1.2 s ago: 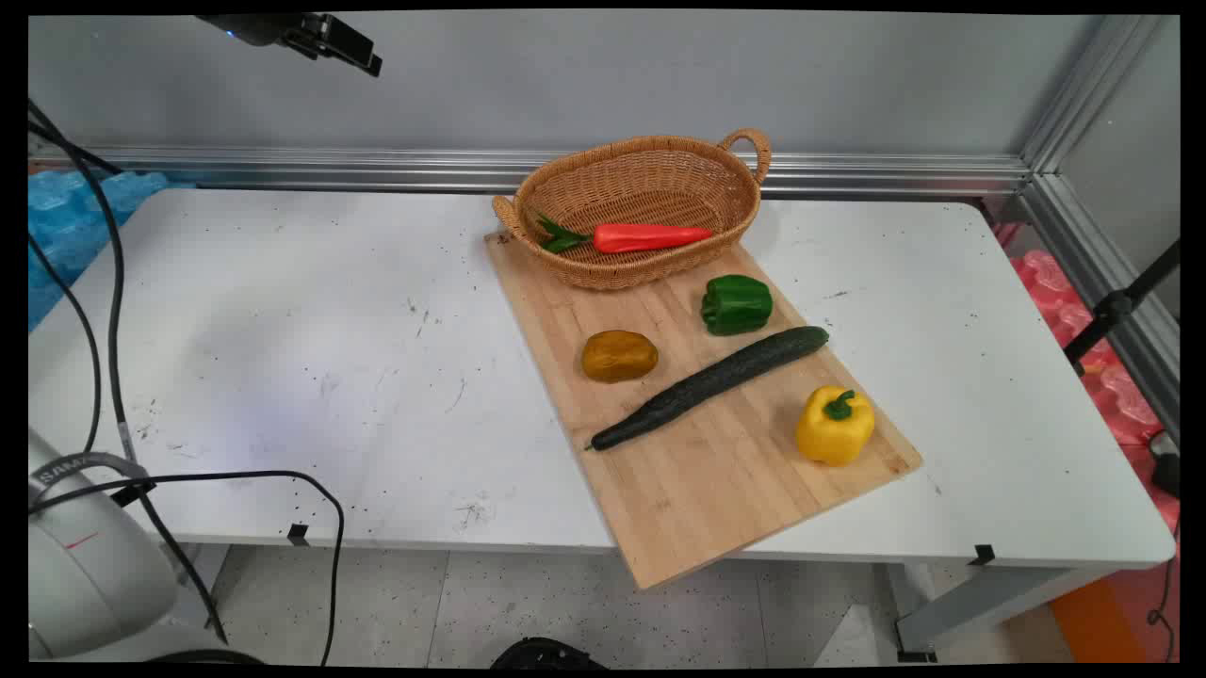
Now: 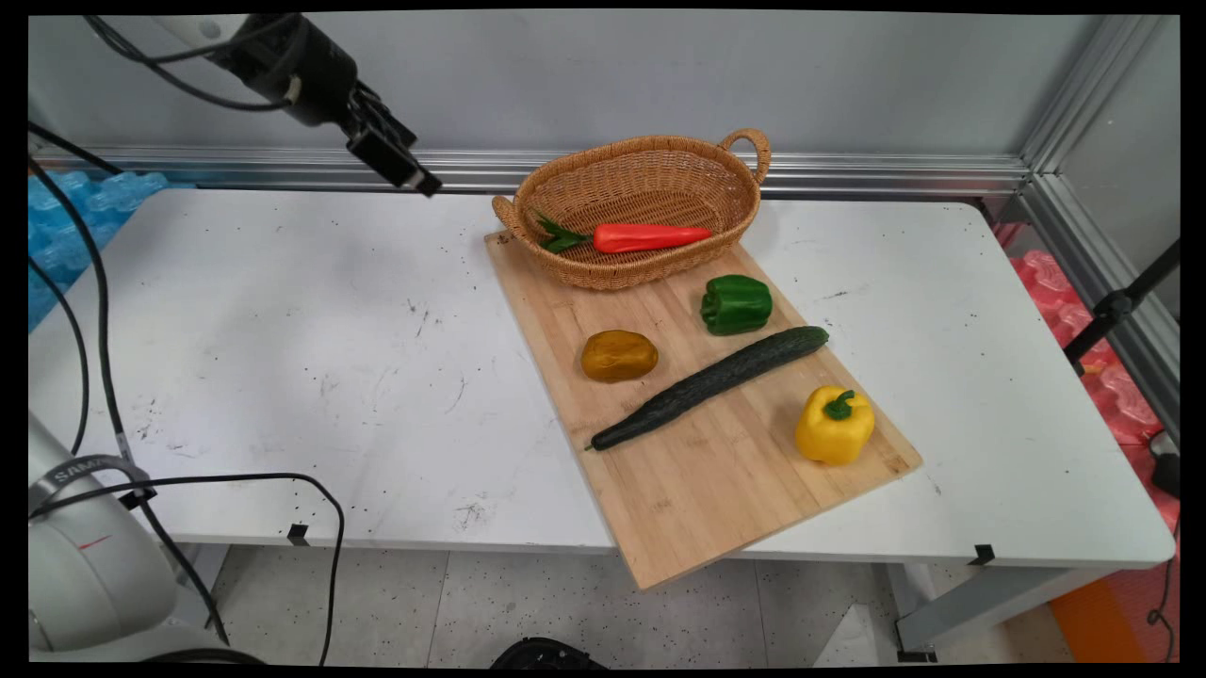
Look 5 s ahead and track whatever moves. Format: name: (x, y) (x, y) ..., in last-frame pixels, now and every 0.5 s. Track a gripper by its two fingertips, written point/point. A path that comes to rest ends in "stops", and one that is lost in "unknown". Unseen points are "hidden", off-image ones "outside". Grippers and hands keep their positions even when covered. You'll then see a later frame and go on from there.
brown potato: (618, 354) (618, 354) (618, 354) (618, 354) (618, 354) (619, 356) (625, 345) (629, 289) (622, 195) (624, 119) (643, 108)
black robot gripper: (433, 190)/(413, 139) (469, 249)/(468, 188) (527, 304)/(538, 242) (574, 348)/(588, 288) (597, 373)/(610, 315) (614, 377)/(623, 332) (620, 363)/(625, 321) (624, 307)/(626, 268) (625, 210)/(620, 181) (632, 130)/(622, 109) (653, 116)/(642, 97)

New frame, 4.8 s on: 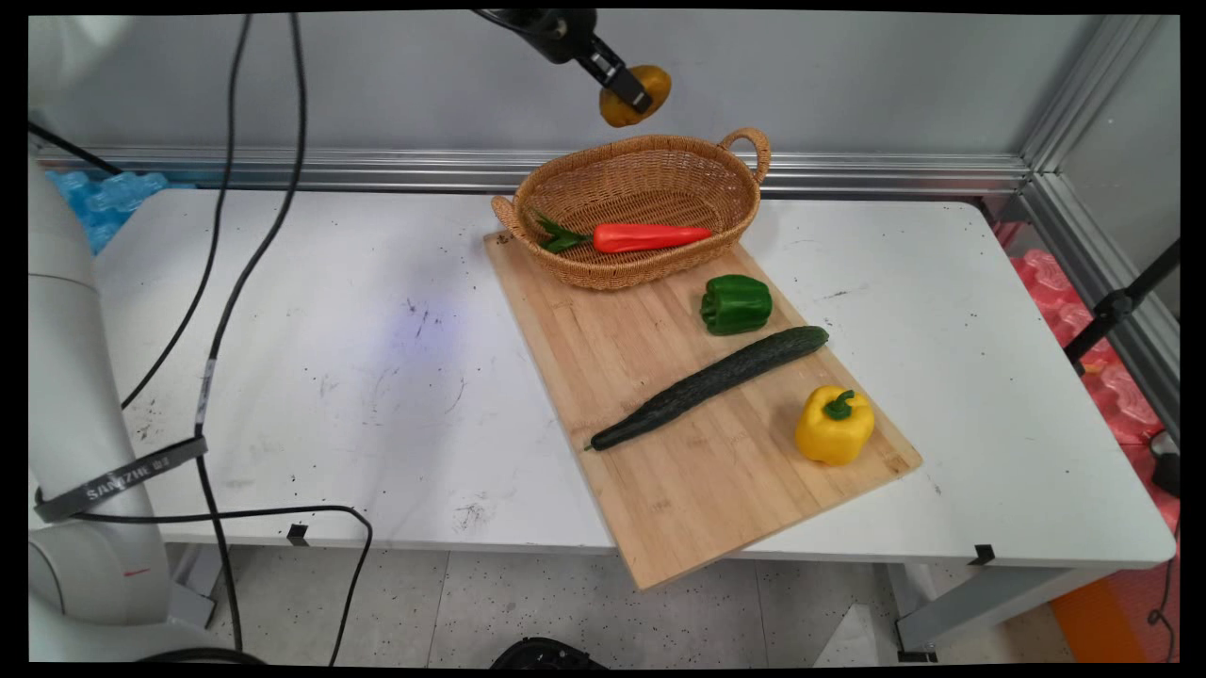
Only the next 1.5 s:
brown potato: (635, 96) (655, 127) (663, 162) (660, 186)
black robot gripper: (644, 104)/(633, 85) (664, 136)/(655, 115) (671, 169)/(665, 150) (671, 192)/(663, 173)

